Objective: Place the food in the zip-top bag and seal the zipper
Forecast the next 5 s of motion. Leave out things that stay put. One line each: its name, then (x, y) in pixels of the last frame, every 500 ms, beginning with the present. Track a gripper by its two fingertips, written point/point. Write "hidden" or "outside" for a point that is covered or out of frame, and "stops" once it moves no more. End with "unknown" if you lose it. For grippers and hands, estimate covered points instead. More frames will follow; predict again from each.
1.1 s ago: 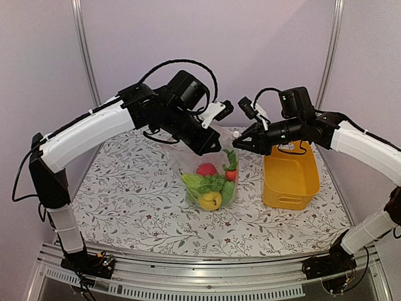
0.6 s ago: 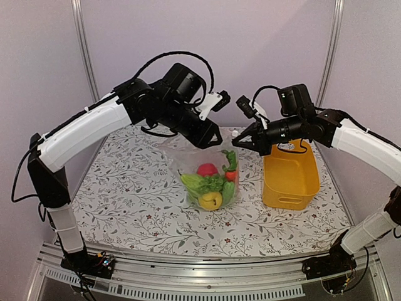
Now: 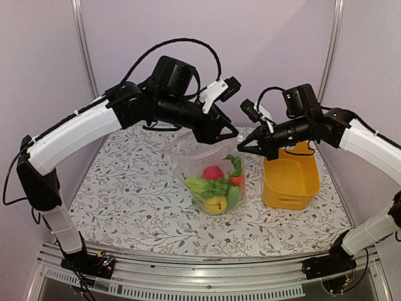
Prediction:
clear zip-top bag of toy vegetables: (209, 171) (215, 175) (216, 176) (216, 177) (216, 179) (217, 180) (220, 178) (220, 177) (219, 176) (219, 176) (214, 149)
robot's left gripper: (230, 123)/(238, 134) (243, 131)/(247, 139) (244, 140)/(246, 147) (244, 140)/(247, 147) (245, 145)/(246, 147) (240, 142)/(242, 145) (223, 146)/(224, 147) (198, 154)/(198, 155) (175, 159)/(176, 160) (171, 158)/(172, 159) (171, 125)/(172, 126)
robot's right gripper: (238, 149)/(238, 149) (242, 153)/(242, 153) (243, 155)/(243, 155) (243, 156)/(243, 156) (243, 156)/(243, 156) (245, 150)/(245, 150) (253, 146)/(253, 146) (257, 144)/(257, 144) (257, 144)/(257, 144) (256, 144)/(256, 144) (246, 122)/(246, 122)

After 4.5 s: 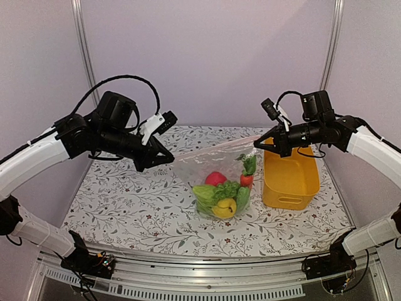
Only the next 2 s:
clear zip-top bag of toy vegetables: (219, 176) (213, 148) (208, 147) (204, 181) (204, 181)
robot's left gripper: (171, 158)/(172, 159) (171, 121)/(172, 122) (173, 166)/(174, 167) (158, 169)/(163, 184) (135, 80)/(162, 93)
robot's right gripper: (256, 144)/(256, 144) (245, 119)/(245, 119) (245, 157)/(246, 156) (256, 174)/(263, 166) (273, 78)/(295, 79)

